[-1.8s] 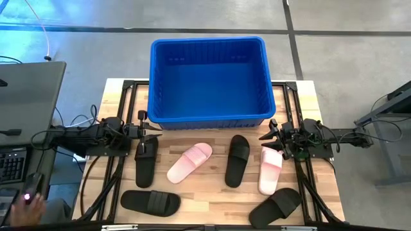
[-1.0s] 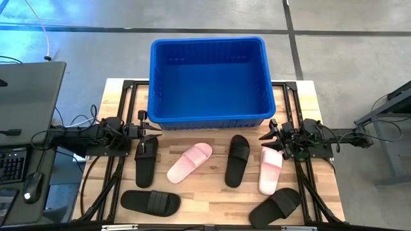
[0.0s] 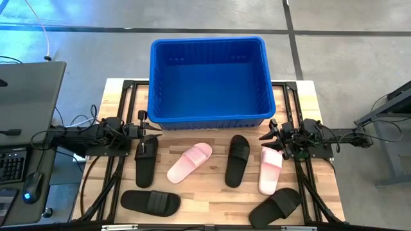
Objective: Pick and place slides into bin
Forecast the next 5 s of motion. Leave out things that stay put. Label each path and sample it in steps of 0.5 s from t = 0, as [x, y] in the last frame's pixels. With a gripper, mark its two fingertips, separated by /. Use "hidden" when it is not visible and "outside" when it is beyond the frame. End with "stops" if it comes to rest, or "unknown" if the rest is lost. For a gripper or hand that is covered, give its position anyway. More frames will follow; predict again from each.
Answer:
robot's left gripper: [162, 131]/[162, 135] [162, 132]/[162, 135] [162, 132]/[162, 135] [162, 132]/[162, 135] [162, 132]/[162, 135] [162, 128]/[162, 131] [162, 133]/[162, 136] [162, 133]/[162, 136] [161, 137]/[161, 140] [160, 138]/[159, 142] [148, 137]/[147, 141]
robot's right gripper: [261, 145]/[259, 140] [261, 145]/[259, 140] [261, 145]/[259, 140] [261, 145]/[259, 140] [261, 145]/[259, 140] [261, 145]/[259, 140] [261, 145]/[259, 140] [261, 145]/[259, 140] [259, 134]/[258, 129] [260, 127]/[260, 122] [264, 128]/[264, 122]

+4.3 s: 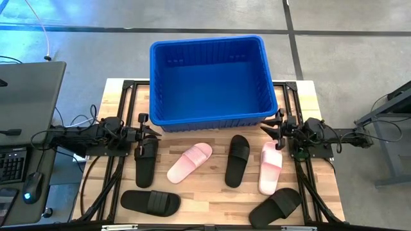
robot's left gripper: [161, 137]/[161, 140] [151, 140]/[150, 144] [153, 136]/[152, 139] [155, 134]/[154, 138] [150, 137]/[149, 144] [153, 136]/[146, 152] [145, 152]/[137, 161] [146, 122]/[142, 133] [157, 123]/[152, 134] [161, 118]/[158, 129] [161, 117]/[158, 128]
robot's right gripper: [260, 127]/[260, 122] [263, 130]/[262, 125] [263, 127]/[263, 121] [260, 129]/[260, 123] [260, 129]/[260, 124] [260, 130]/[260, 124] [260, 130]/[260, 124] [266, 124]/[265, 120] [269, 124]/[268, 119] [299, 122]/[296, 115] [240, 157]/[238, 153]

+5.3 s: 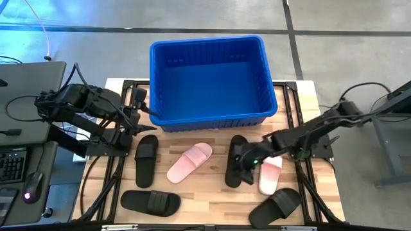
small black slide: [237, 161] [237, 161] [237, 157] [238, 154] [232, 164] [224, 162] [242, 90] [238, 85] [237, 87] stops
robot's left gripper: [161, 117]/[157, 128] [161, 121]/[157, 131] [163, 124]/[159, 134] [165, 126]/[160, 135] [165, 126]/[160, 135] [165, 125]/[160, 135] [165, 125]/[161, 135] [169, 127]/[165, 137] [173, 129]/[169, 139] [173, 129]/[169, 139] [160, 135]/[157, 144]
robot's right gripper: [232, 176]/[232, 172] [237, 159]/[239, 154] [237, 154]/[239, 149] [242, 147]/[244, 143] [238, 159]/[238, 159] [224, 148]/[224, 148] [253, 69]/[253, 69] [241, 67]/[241, 67] [240, 78]/[241, 77] [237, 82]/[241, 77] [233, 84]/[237, 78]

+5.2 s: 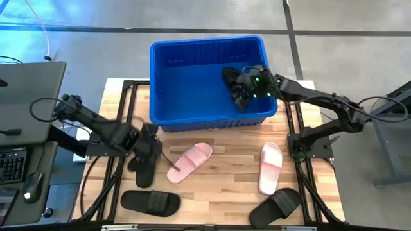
small black slide: [146, 161] [146, 161] [146, 161] [147, 163] [161, 146] [183, 114] [203, 85] [212, 71] [215, 80] [220, 88] [220, 89]
robot's left gripper: [155, 146]/[152, 155] [143, 148]/[143, 156] [145, 149]/[145, 157] [142, 149]/[143, 153] [152, 166]/[152, 166] [164, 124]/[164, 124] [203, 58]/[203, 58] [212, 61]/[212, 61] [218, 72]/[219, 75] [227, 79]/[226, 87] [233, 71]/[232, 82]
robot's right gripper: [227, 98]/[229, 93] [213, 150]/[210, 143] [206, 152]/[204, 145] [205, 151]/[203, 145] [205, 152]/[204, 145] [218, 167]/[218, 161] [218, 153]/[220, 148] [222, 160]/[224, 155] [224, 165]/[226, 161] [224, 167]/[227, 162] [228, 177]/[230, 172]

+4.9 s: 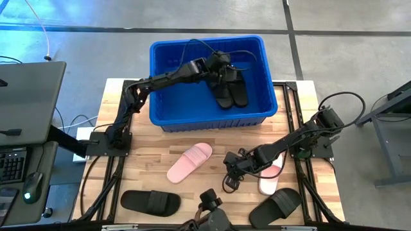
pink slide: [270, 168] [270, 168] [270, 168] [270, 168] [270, 168] [270, 168] [270, 168] [270, 168] [275, 168] [275, 168] [252, 172]
robot's left gripper: [234, 73]/[233, 83] [228, 89]/[223, 100] [204, 129]/[194, 137] [195, 128]/[187, 137] [184, 115]/[177, 125] stops
robot's right gripper: [227, 175]/[229, 170] [225, 171]/[228, 166] [222, 164]/[226, 159] [216, 182]/[217, 178] [239, 186]/[241, 182] [269, 173]/[271, 170] [268, 170]/[271, 167] [264, 167]/[266, 164] [267, 163]/[270, 160] [280, 160]/[282, 158] [263, 163]/[263, 163]

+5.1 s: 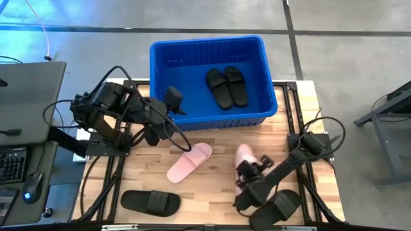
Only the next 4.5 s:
pink slide: [247, 173] [215, 136] [205, 69] [200, 76] [195, 83] [191, 84] stops
robot's left gripper: [186, 115]/[179, 126] [187, 114]/[181, 125] [172, 93]/[169, 106] [168, 92]/[165, 105] [168, 92]/[166, 105] [174, 110]/[169, 122] [166, 121]/[161, 133] [168, 149]/[163, 159] [187, 154]/[183, 162] [199, 156]/[196, 164]
robot's right gripper: [252, 163]/[252, 163] [220, 128]/[220, 128] [211, 61]/[211, 61] [194, 66]/[194, 66] [194, 76]/[196, 73] [187, 72]/[191, 63] [226, 88]/[229, 81] [248, 124]/[253, 120] stops

